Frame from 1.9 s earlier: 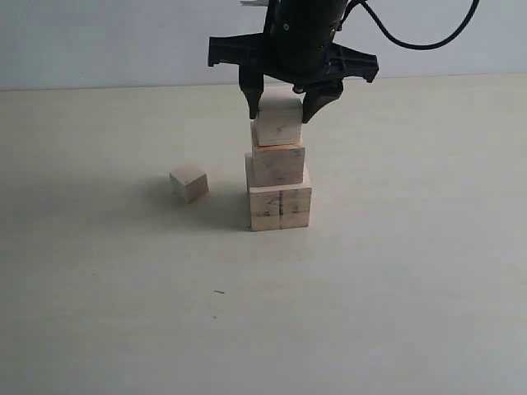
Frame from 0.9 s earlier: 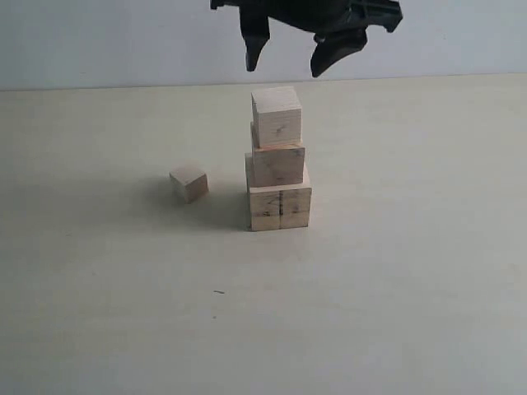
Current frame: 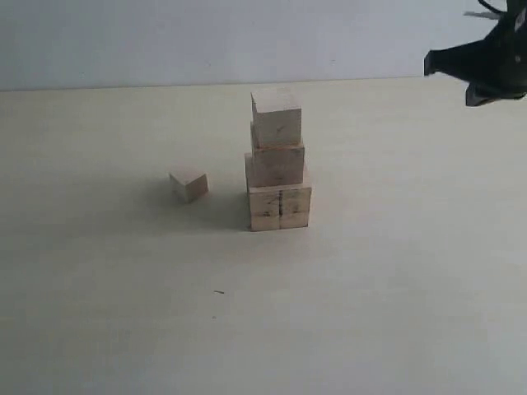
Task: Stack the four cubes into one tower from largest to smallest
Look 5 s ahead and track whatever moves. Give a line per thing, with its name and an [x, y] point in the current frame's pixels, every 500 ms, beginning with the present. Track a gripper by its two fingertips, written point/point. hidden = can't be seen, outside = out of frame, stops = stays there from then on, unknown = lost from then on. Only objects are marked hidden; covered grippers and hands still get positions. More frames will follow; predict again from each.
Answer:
robot's left gripper: outside outside outside outside outside outside outside [94, 153]/[99, 155] [195, 166]/[218, 214] [218, 164]/[245, 191] [217, 153]/[244, 179]
robot's right gripper: [470, 100]/[470, 100] outside outside outside outside outside outside outside stops

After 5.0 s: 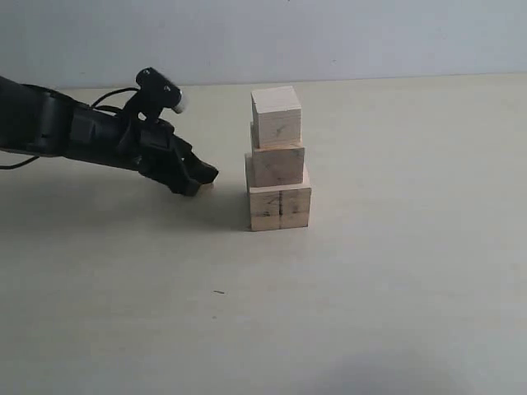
smallest wooden cube: [196, 178] [198, 179] [185, 139] [160, 49] hidden hidden [288, 49] [268, 87] [277, 81] stops
robot's left gripper: [217, 153]/[244, 179] [213, 163]/[246, 207] [210, 135]/[229, 156] outside outside outside [319, 22]/[339, 50] [304, 69]/[313, 98] [313, 56]/[323, 86] stops

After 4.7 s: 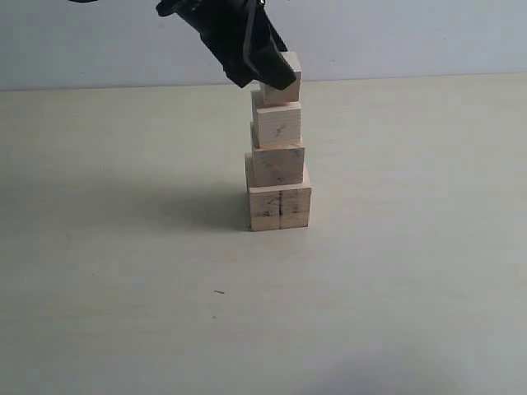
robot's left gripper: [315, 59]/[325, 88] [313, 60]/[322, 90] [310, 61]/[320, 90] [310, 61]/[321, 90] [310, 62]/[321, 90] [310, 62]/[321, 90] [310, 61]/[321, 92] [308, 56]/[323, 97] [299, 13]/[313, 60] outside outside

